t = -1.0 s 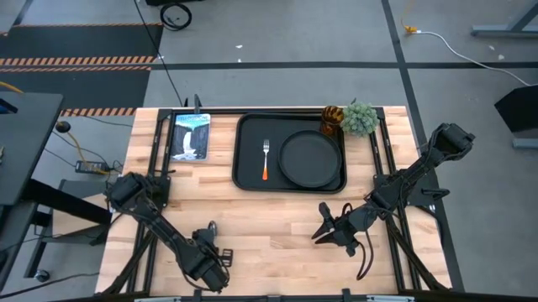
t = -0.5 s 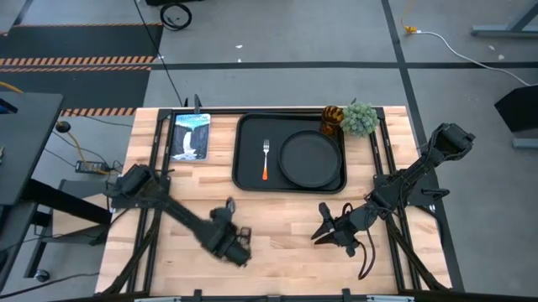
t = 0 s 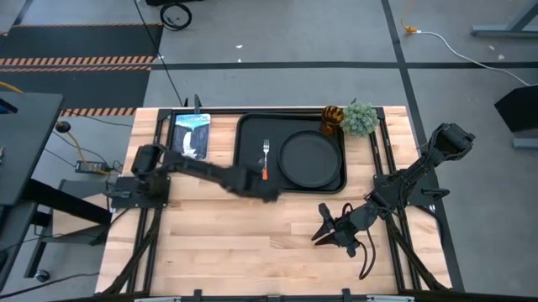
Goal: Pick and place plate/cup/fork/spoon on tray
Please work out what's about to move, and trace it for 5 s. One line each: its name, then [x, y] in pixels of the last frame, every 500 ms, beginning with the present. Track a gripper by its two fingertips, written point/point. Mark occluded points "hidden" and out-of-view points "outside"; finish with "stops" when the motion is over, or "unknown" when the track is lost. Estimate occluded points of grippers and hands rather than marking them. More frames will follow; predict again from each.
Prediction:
spoon with orange handle: [257, 180] [256, 153] [253, 148] [254, 154] stops
robot's left gripper: [254, 186]/[257, 187] [255, 157]/[258, 157] [252, 152]/[254, 152] [252, 160]/[254, 160] [251, 161]/[257, 162] [255, 153]/[261, 157] [273, 150]/[274, 157] [267, 142]/[268, 149] [263, 159]/[263, 167] [249, 176]/[249, 183] [244, 177]/[244, 185]
robot's right gripper: [315, 245]/[312, 241] [317, 245]/[314, 241] [317, 245]/[314, 241] [318, 246]/[315, 242] [318, 246]/[315, 242] [307, 225]/[305, 221] [309, 182]/[309, 180] [325, 186]/[324, 184] [331, 178]/[330, 176] [339, 171]/[339, 171] [339, 168]/[339, 166]

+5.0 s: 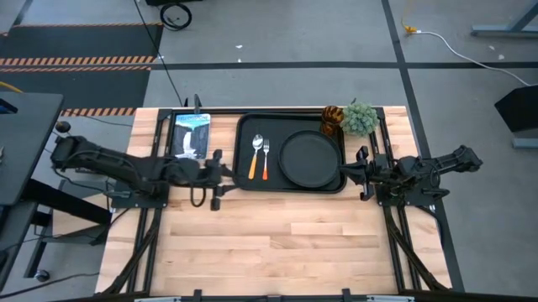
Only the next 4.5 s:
robot's left gripper: [244, 177]/[244, 185] [227, 183]/[226, 191] [225, 184]/[224, 191] [211, 192]/[208, 199] [209, 189]/[207, 196] stops

